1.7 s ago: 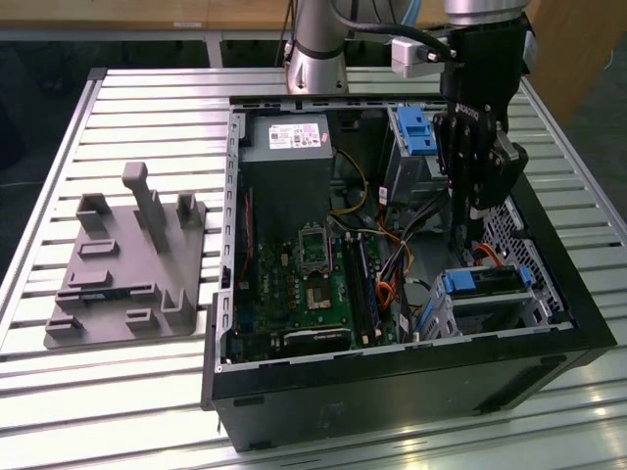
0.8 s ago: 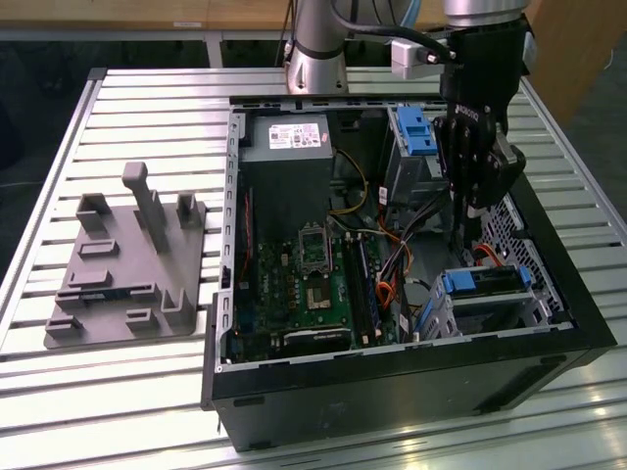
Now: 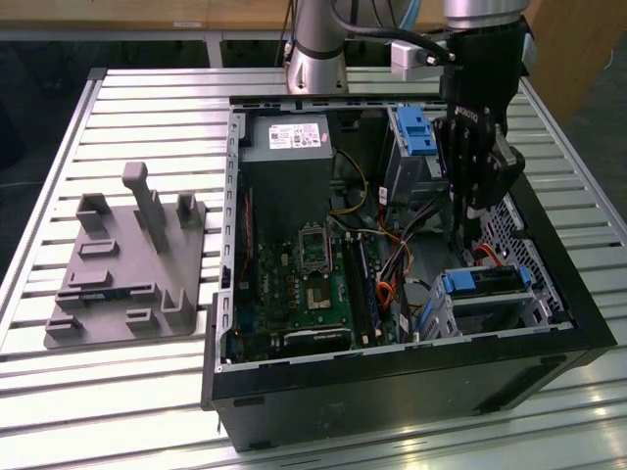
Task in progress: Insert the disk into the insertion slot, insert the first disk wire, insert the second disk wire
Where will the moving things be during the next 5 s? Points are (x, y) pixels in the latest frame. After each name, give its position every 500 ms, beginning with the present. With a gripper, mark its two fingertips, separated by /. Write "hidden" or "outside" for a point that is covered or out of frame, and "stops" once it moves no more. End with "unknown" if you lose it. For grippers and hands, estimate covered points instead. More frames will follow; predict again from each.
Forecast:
blue SATA data cable: (461, 231) (461, 230) (460, 229) (463, 227) (465, 226) (468, 225) stops
gripper: (461, 217)/(470, 223) (464, 220)/(467, 222) (465, 220)/(467, 222) (467, 220)/(470, 221) (471, 219)/(474, 221) (478, 218)/(481, 219) (484, 216)/(487, 218) (481, 216)/(484, 218) (478, 216)/(480, 218) stops

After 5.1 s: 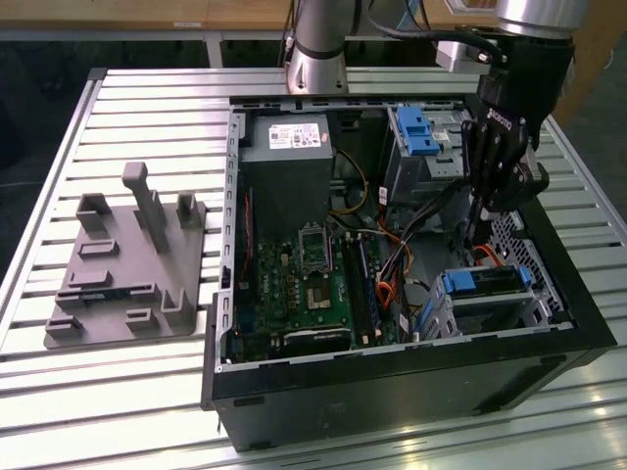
blue SATA data cable: (471, 225) (472, 225) (472, 224) (472, 223) (474, 226) (476, 229) (478, 234) (481, 238) (483, 242) (482, 240) (480, 236)
gripper: (476, 219)/(478, 221) (476, 220)/(478, 222) (475, 219)/(477, 221) (476, 215)/(479, 217) (479, 218)/(481, 221) (481, 222)/(483, 224) (485, 228)/(487, 230) (490, 234)/(493, 237) (492, 232)/(494, 235) (486, 225)/(488, 227) (486, 225)/(488, 228)

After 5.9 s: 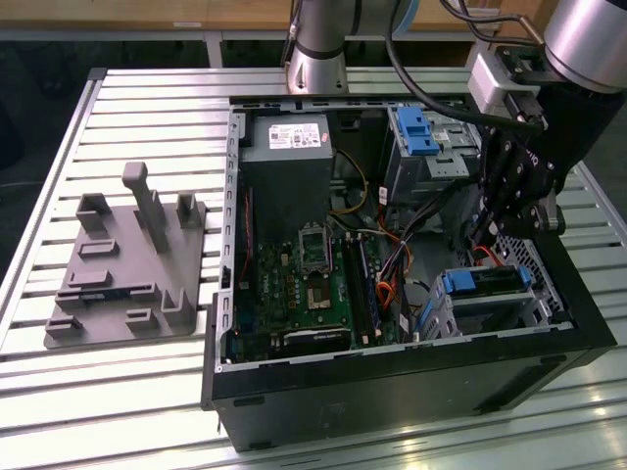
blue SATA data cable: (476, 230) (477, 232) (477, 233) (478, 235) (479, 236) (481, 240) (483, 244) (483, 244) (483, 245) (484, 248) (485, 250)
gripper: (482, 218)/(484, 221) (482, 218)/(484, 221) (483, 219)/(485, 222) (484, 219)/(486, 222) (487, 223)/(489, 226) (490, 228)/(492, 232) (492, 231)/(493, 234) (492, 231)/(493, 234) (492, 232)/(494, 236) stops

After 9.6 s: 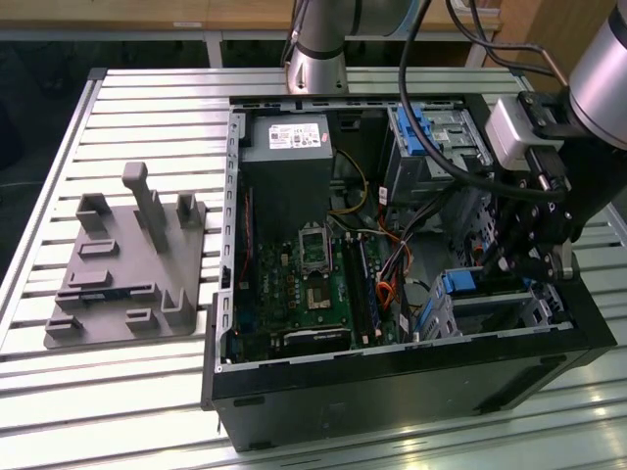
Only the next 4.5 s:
gripper: (495, 242)/(497, 245) (495, 242)/(497, 245) (495, 242)/(496, 245) (494, 242)/(496, 246) (494, 244)/(496, 247) (494, 244)/(496, 248) (493, 237)/(500, 250) (499, 225)/(507, 237) (505, 209)/(513, 222) (507, 206)/(512, 213)

